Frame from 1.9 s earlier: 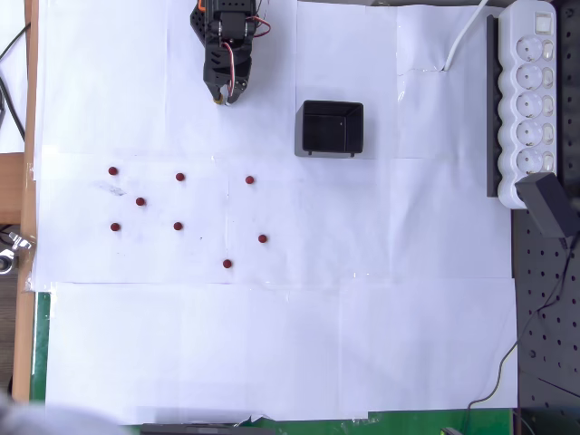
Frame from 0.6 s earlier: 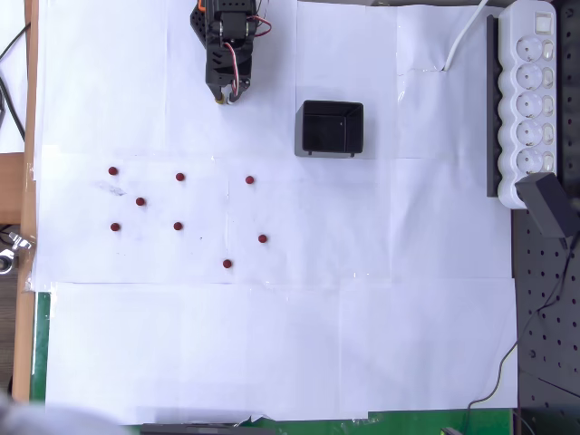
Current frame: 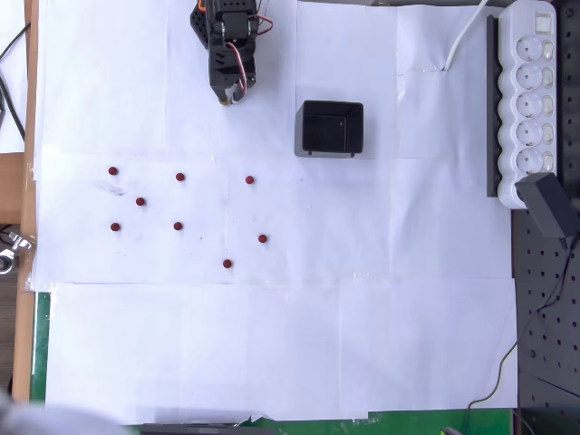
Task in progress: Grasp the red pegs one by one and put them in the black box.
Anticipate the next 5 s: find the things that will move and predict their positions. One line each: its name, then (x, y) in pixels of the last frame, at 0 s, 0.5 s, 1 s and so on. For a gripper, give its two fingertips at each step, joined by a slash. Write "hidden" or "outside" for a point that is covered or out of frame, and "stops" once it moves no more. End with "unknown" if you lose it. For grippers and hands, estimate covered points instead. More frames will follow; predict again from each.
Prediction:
red peg: (249, 179) (249, 179) (249, 179) (249, 179) (249, 179) (249, 179) (254, 179) (263, 173) (282, 162) (315, 142) (327, 134)
black robot gripper: (225, 102)/(234, 102) (229, 127)/(246, 125) (232, 148)/(255, 144) (236, 162)/(259, 158) (239, 174)/(263, 170) (240, 181)/(265, 178) (247, 180)/(262, 178) (257, 173)/(271, 172) (275, 161)/(290, 161) (307, 141)/(323, 142) (300, 134)/(319, 135)

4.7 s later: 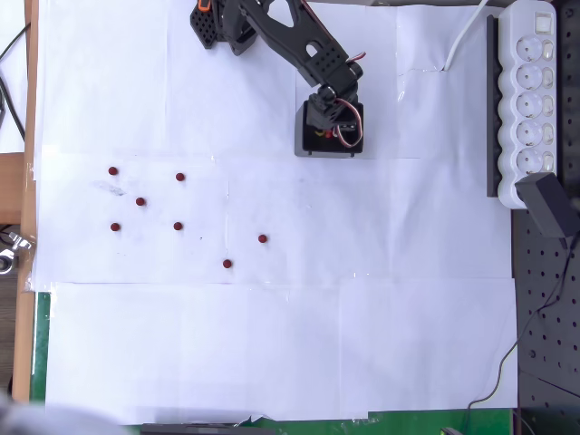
black robot gripper: (320, 133)/(336, 134) (286, 134)/(308, 135) (253, 135)/(280, 136) (224, 142)/(252, 143) (199, 151)/(224, 156) (188, 158)/(210, 164) (174, 165)/(197, 174) (170, 172)/(193, 180) (170, 174)/(192, 182) (172, 177)/(192, 184) (176, 175)/(188, 178)

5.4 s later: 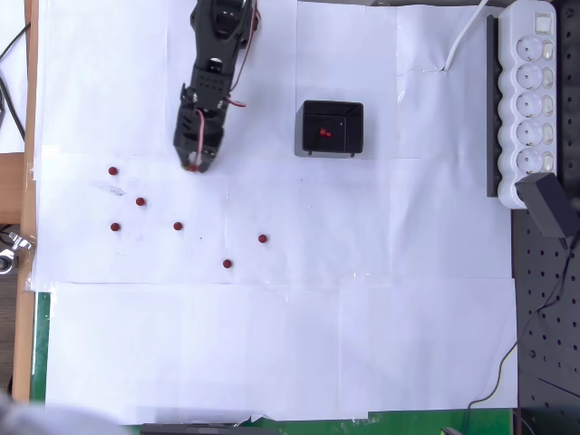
red peg: (325, 132) (325, 132) (325, 132) (321, 132) (323, 120) (322, 124) (321, 129) (321, 135) (322, 146) stops
red peg: (192, 168) (262, 148) (333, 128) (313, 133) (313, 123) (312, 126) (311, 128) (311, 134) (313, 146) stops
black robot gripper: (186, 167)/(199, 169) (255, 147)/(270, 149) (324, 127)/(340, 129) (313, 130)/(336, 133) (251, 155)/(282, 161) (193, 153)/(219, 165) (134, 152)/(157, 168) (110, 159)/(132, 177) (105, 163)/(127, 180) (105, 165)/(122, 179) (105, 165)/(116, 174)

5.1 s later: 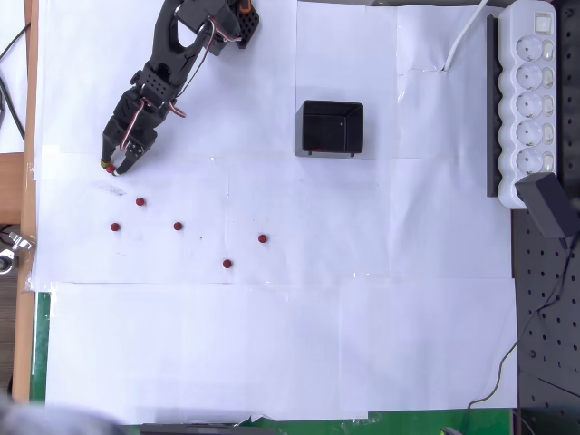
red peg: (322, 150) (322, 150) (322, 150) hidden hidden hidden (317, 127) stops
red peg: (314, 150) (314, 150) (314, 150) hidden hidden hidden (308, 125) stops
red peg: (110, 169) hidden (329, 126) hidden hidden hidden (311, 121) stops
black robot gripper: (105, 165)/(115, 173) (152, 142)/(164, 147) (266, 126)/(280, 129) (318, 130)/(339, 133) (307, 142)/(335, 145) (278, 168)/(307, 170) (250, 193)/(278, 194) (243, 213)/(272, 212) (246, 229)/(275, 227) (249, 237)/(279, 234) (254, 240)/(284, 237)

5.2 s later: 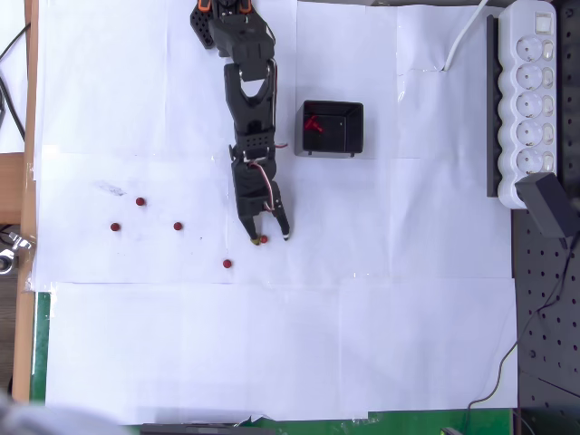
red peg: (264, 239) (263, 239) (263, 239) (263, 239) (270, 219) (331, 149) hidden hidden (314, 136) stops
black robot gripper: (256, 242)/(286, 238) (256, 242)/(280, 239) (256, 243)/(273, 240) (256, 243)/(269, 241) (264, 220)/(277, 221) (323, 148)/(339, 148) (317, 146)/(340, 147) (311, 144)/(341, 146) (234, 164)/(268, 168) (194, 183)/(228, 189) (180, 195)/(213, 203)

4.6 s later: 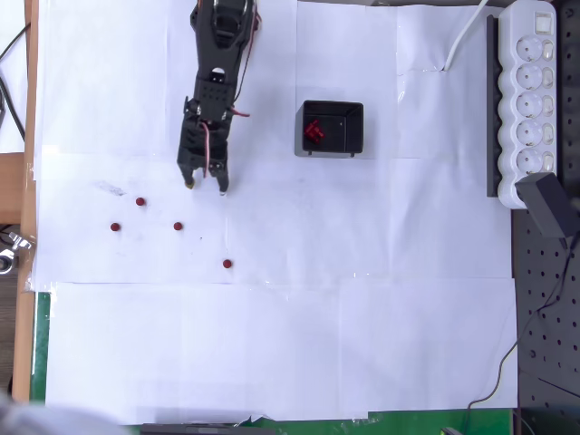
red peg: (178, 226) (178, 226) (178, 226) (178, 226) (179, 226) (183, 218) (204, 196) (245, 175) (285, 153) (310, 141) (310, 141)
black robot gripper: (189, 186)/(223, 193) (178, 197)/(210, 205) (170, 209)/(202, 217) (167, 221)/(199, 229) (169, 223)/(192, 229) (176, 216)/(190, 219) (199, 194)/(215, 197) (242, 172)/(264, 175) (286, 149)/(312, 153) (283, 143)/(314, 149) (210, 160)/(243, 172)

